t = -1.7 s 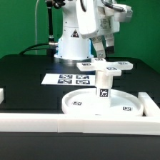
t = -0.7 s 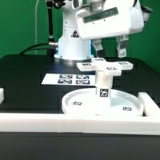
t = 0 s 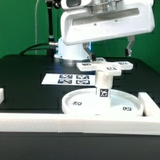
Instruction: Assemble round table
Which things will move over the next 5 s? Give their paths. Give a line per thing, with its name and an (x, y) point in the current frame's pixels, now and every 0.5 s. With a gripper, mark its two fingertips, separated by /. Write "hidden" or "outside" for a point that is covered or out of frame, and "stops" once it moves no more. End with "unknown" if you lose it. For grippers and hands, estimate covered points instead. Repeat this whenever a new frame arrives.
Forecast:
white cross-shaped table base: (104, 70) (104, 70) (104, 70) (105, 70) (105, 70) (104, 70) (100, 69) (100, 69) (98, 69) (99, 69) (102, 69)
white table leg: (103, 96) (103, 96) (103, 96) (103, 96) (103, 96) (102, 96) (100, 95) (99, 95) (97, 94) (98, 94) (101, 95)
white round tabletop: (103, 105) (103, 105) (103, 105) (103, 105) (103, 105) (102, 105) (99, 104) (98, 104) (96, 103) (97, 103) (100, 104)
gripper: (96, 61)/(124, 56) (95, 62)/(119, 56) (102, 65)/(115, 58) (100, 65)/(112, 58) (98, 67)/(112, 59) (97, 69)/(111, 62) (95, 69)/(105, 64) (92, 69)/(104, 64) (89, 68)/(107, 65) (89, 67)/(107, 66) (94, 66)/(108, 67)

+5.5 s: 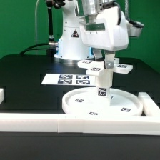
gripper: (101, 66)/(108, 68) (104, 65)/(105, 68) (108, 64)/(101, 67) (111, 60)/(102, 65) (110, 57)/(105, 61) (110, 57)/(128, 59) (103, 60)/(129, 58) (102, 62)/(128, 57) (101, 65)/(121, 59) (100, 69)/(114, 62) (101, 71)/(115, 64)

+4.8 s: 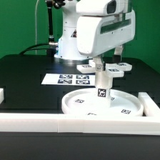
white cross-shaped table base: (104, 71) (104, 71) (104, 71) (104, 72) (104, 72) (104, 72) (104, 72) (104, 72) (103, 72) (98, 72) (98, 71)
white table leg: (103, 96) (103, 96) (103, 96) (103, 96) (103, 96) (103, 96) (103, 96) (103, 96) (102, 96) (97, 96) (97, 95)
white round tabletop: (102, 105) (102, 105) (102, 105) (102, 105) (102, 105) (102, 105) (102, 105) (102, 105) (102, 105) (97, 105) (96, 105)
gripper: (102, 70)/(115, 63) (101, 71)/(114, 63) (102, 71)/(114, 63) (105, 72)/(109, 63) (107, 72)/(109, 62) (107, 71)/(106, 61) (109, 71)/(102, 61) (106, 75)/(101, 64) (105, 73)/(101, 66) (96, 73)/(99, 66) (93, 72)/(104, 67)

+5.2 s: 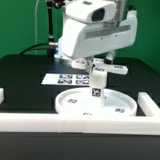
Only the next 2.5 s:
white cross-shaped table base: (99, 70) (97, 70) (98, 70) (98, 70) (101, 69) (105, 69)
white table leg: (97, 95) (96, 95) (96, 94) (96, 94) (99, 93) (104, 93)
white round tabletop: (96, 104) (95, 104) (95, 103) (95, 103) (98, 103) (103, 102)
gripper: (92, 71)/(106, 67) (87, 70)/(106, 68) (89, 68)/(108, 69) (90, 66)/(106, 69) (95, 66)/(107, 70) (102, 65)/(107, 69)

